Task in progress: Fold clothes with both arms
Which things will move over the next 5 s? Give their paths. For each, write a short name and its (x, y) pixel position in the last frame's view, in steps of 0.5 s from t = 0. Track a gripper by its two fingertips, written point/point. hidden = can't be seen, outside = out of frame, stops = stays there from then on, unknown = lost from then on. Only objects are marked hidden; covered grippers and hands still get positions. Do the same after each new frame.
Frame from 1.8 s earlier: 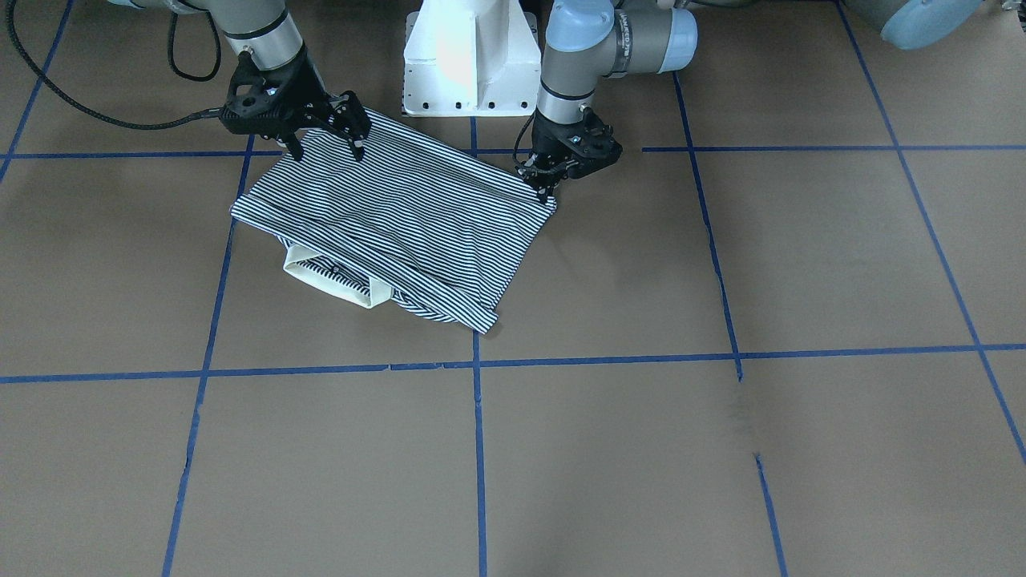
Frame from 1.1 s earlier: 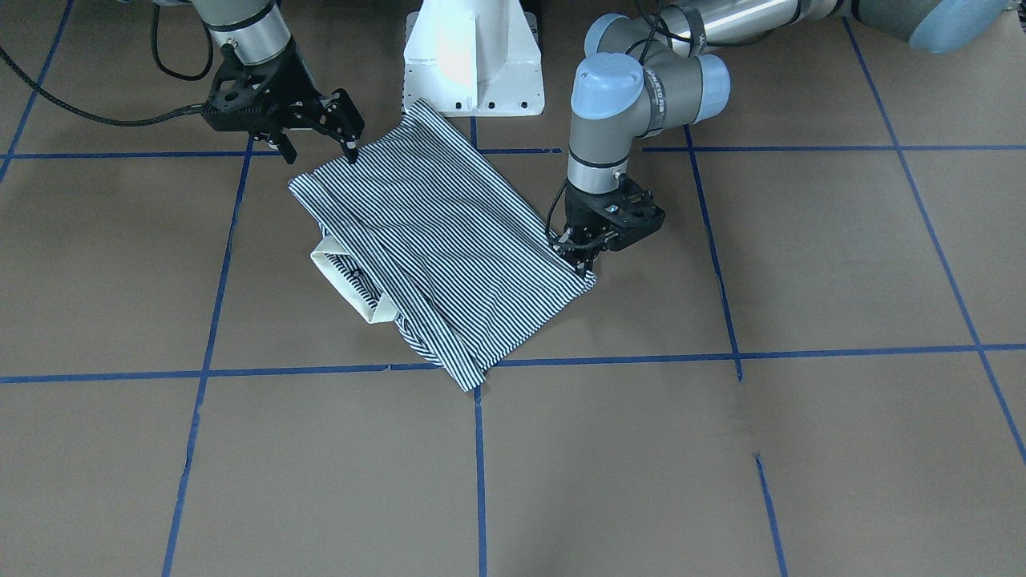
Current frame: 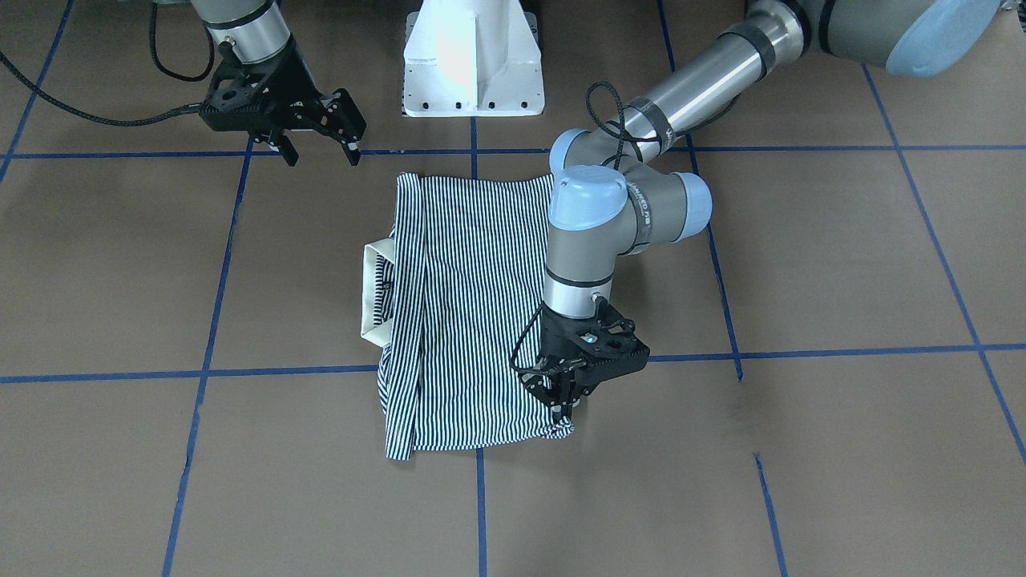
striped shirt with white collar: (475, 314) (485, 329) (490, 336) stops
robot's left gripper: (562, 421)/(561, 421) (572, 452)/(570, 452) (584, 458)/(577, 460) (614, 436)/(561, 451) (671, 322)/(605, 329) (686, 273)/(621, 275) (681, 268)/(616, 270) (676, 265)/(612, 267) (673, 264)/(609, 265) (668, 263)/(604, 264) (665, 263)/(601, 264)
robot's right gripper: (356, 162)/(298, 164) (357, 161)/(300, 163) (357, 162)/(300, 163) (367, 172)/(310, 173) (402, 207)/(344, 209) (445, 229)/(390, 232) (455, 227)/(402, 226) (445, 224)/(393, 225) (438, 226)/(386, 227) (428, 232)/(375, 232) (411, 232)/(357, 232)

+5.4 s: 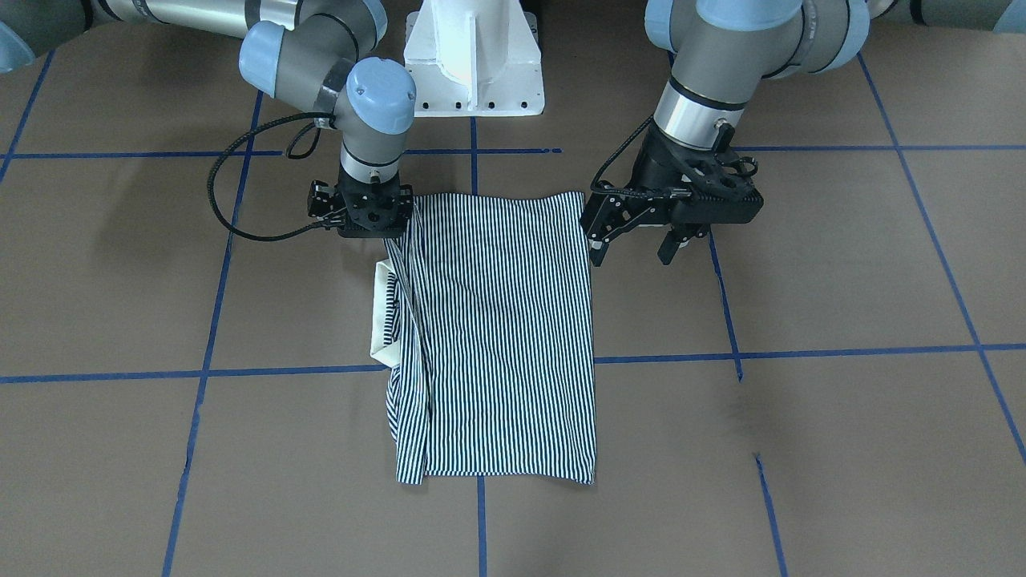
robot's left gripper: (659, 262)/(596, 262) (658, 262)/(595, 262) (657, 261)/(594, 262) (656, 260)/(593, 260) (654, 261)/(591, 261) (641, 258)/(579, 257) (636, 255)/(575, 254) (637, 252)/(575, 250) stops
robot's right gripper: (386, 227)/(331, 226) (398, 223)/(342, 224) (430, 250)/(375, 254) (428, 259)/(374, 264) (417, 266)/(363, 270) (365, 263)/(307, 268) (371, 274)/(309, 280) (437, 322)/(379, 331) (437, 337)/(379, 346) (419, 343)/(361, 352) (340, 371)/(276, 382)

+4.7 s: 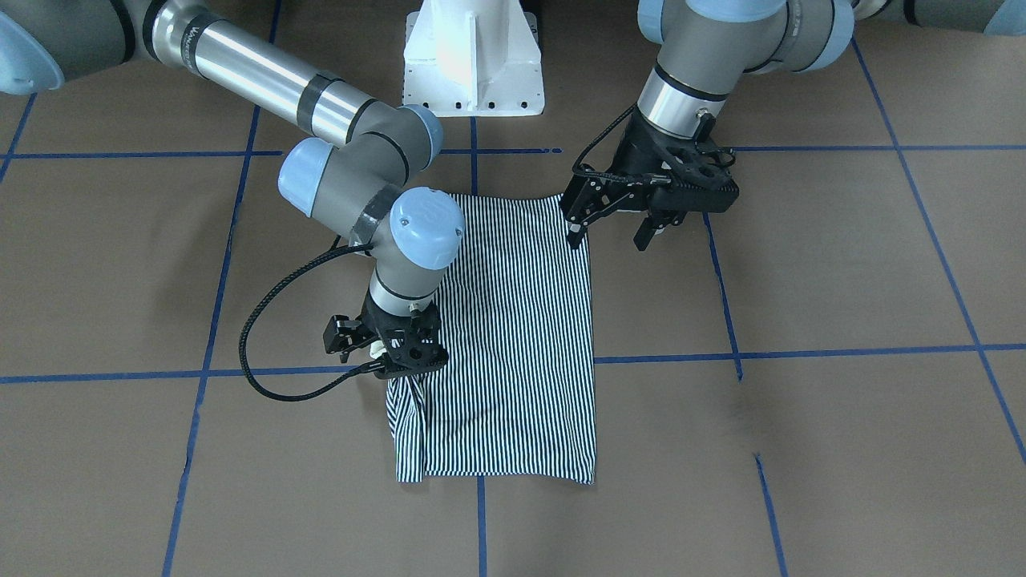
striped shirt with white collar: (489, 337) (489, 337) (489, 337) (489, 337) (489, 337) (482, 339) (468, 346) (453, 352) (445, 355) stops
robot's left gripper: (635, 247)/(573, 245) (634, 247)/(572, 244) (645, 251)/(582, 249) (714, 258)/(648, 255) (729, 259)/(662, 255) (730, 259)/(663, 255) (729, 259)/(662, 255) (725, 258)/(659, 254) (724, 257)/(657, 253) (711, 253)/(647, 252) (610, 218)/(559, 231)
robot's right gripper: (405, 349)/(347, 358) (301, 374)/(233, 386) (357, 381)/(288, 395) (424, 369)/(363, 381) (423, 364)/(365, 376) (412, 368)/(354, 378) (415, 370)/(357, 381) (376, 384)/(316, 395) (299, 404)/(229, 421) (318, 392)/(247, 410) (341, 326)/(271, 337)

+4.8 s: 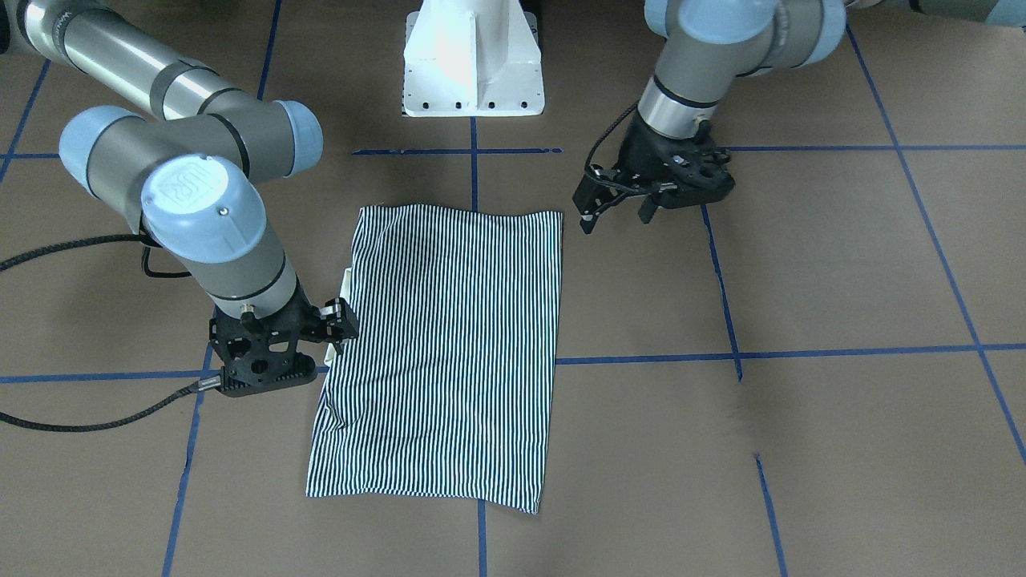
robot's left gripper: (642, 224)/(588, 232) (580, 225)/(534, 242) (575, 225)/(530, 242) (570, 220)/(526, 236) (564, 224)/(532, 237) (551, 230)/(541, 234) (542, 222)/(540, 223) (548, 208)/(546, 208) stops
robot's right gripper: (338, 352)/(267, 366) (344, 304)/(276, 310) (346, 302)/(278, 307) (348, 301)/(280, 306) (348, 299)/(280, 305) (346, 301)/(278, 306) (348, 299)/(280, 303) (404, 252)/(347, 239) (435, 220)/(395, 191) (432, 213)/(400, 182) (424, 224)/(393, 192)

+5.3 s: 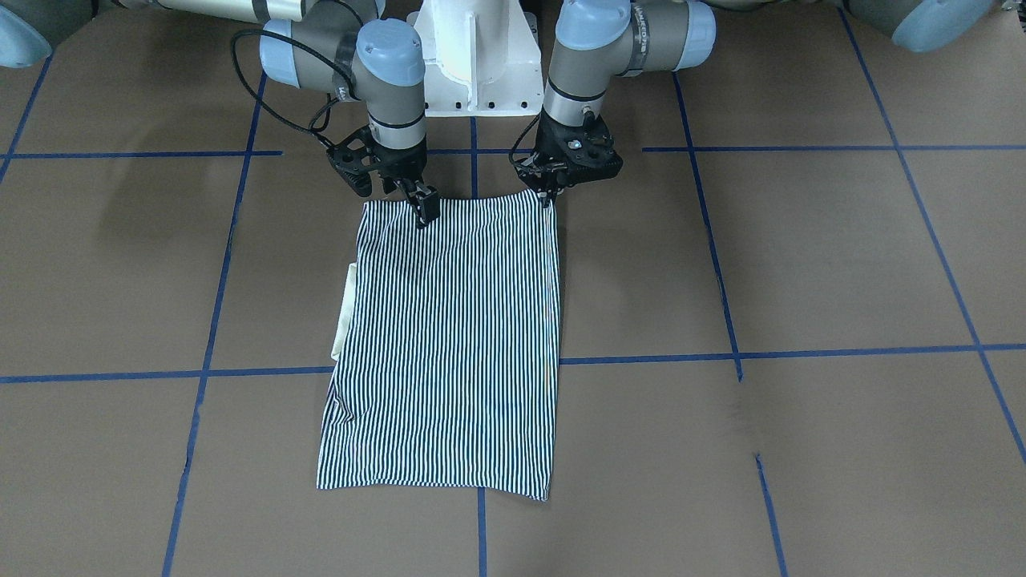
striped shirt with white collar: (447, 346) (447, 346) (448, 345) (448, 343) (454, 331) (462, 313) (471, 295) (476, 289) (481, 288) (486, 287) (489, 293)
robot's left gripper: (545, 205)/(544, 205) (545, 205)/(544, 205) (545, 205)/(543, 205) (544, 205)/(543, 205) (544, 206)/(542, 206) (541, 204)/(539, 204) (524, 152)/(523, 152) (524, 116)/(523, 117) (541, 137)/(540, 137) (553, 169)/(552, 169) (551, 191)/(550, 192)
robot's right gripper: (424, 228)/(393, 195) (431, 233)/(401, 200) (429, 238)/(400, 205) (429, 234)/(403, 206) (421, 220)/(418, 216) (421, 216)/(419, 214) (423, 193)/(421, 191) (426, 165)/(424, 163) (429, 172)/(427, 171) (435, 198)/(433, 196) (450, 230)/(448, 229)

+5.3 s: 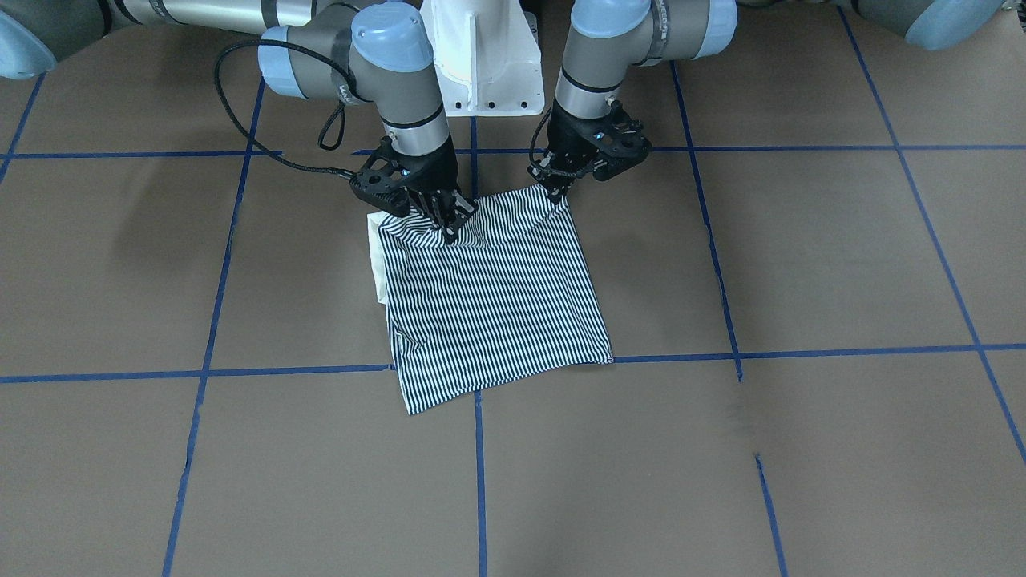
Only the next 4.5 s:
striped shirt with white collar: (491, 298) (498, 325) stops
robot's left gripper: (557, 207)/(556, 208) (603, 317)/(601, 318) (676, 367)/(644, 389) (705, 363)/(658, 390) (757, 366)/(706, 389) (764, 366)/(713, 389) (765, 366)/(714, 388) (759, 365)/(708, 387) (775, 368)/(721, 388) (922, 368)/(857, 375)
robot's right gripper: (453, 248)/(451, 247) (463, 358)/(459, 356) (443, 445)/(400, 425) (476, 416)/(412, 398) (496, 352)/(434, 347) (489, 346)/(431, 351) (461, 370)/(406, 378) (401, 427)/(339, 441) (336, 460)/(258, 482) (100, 434)/(7, 457)

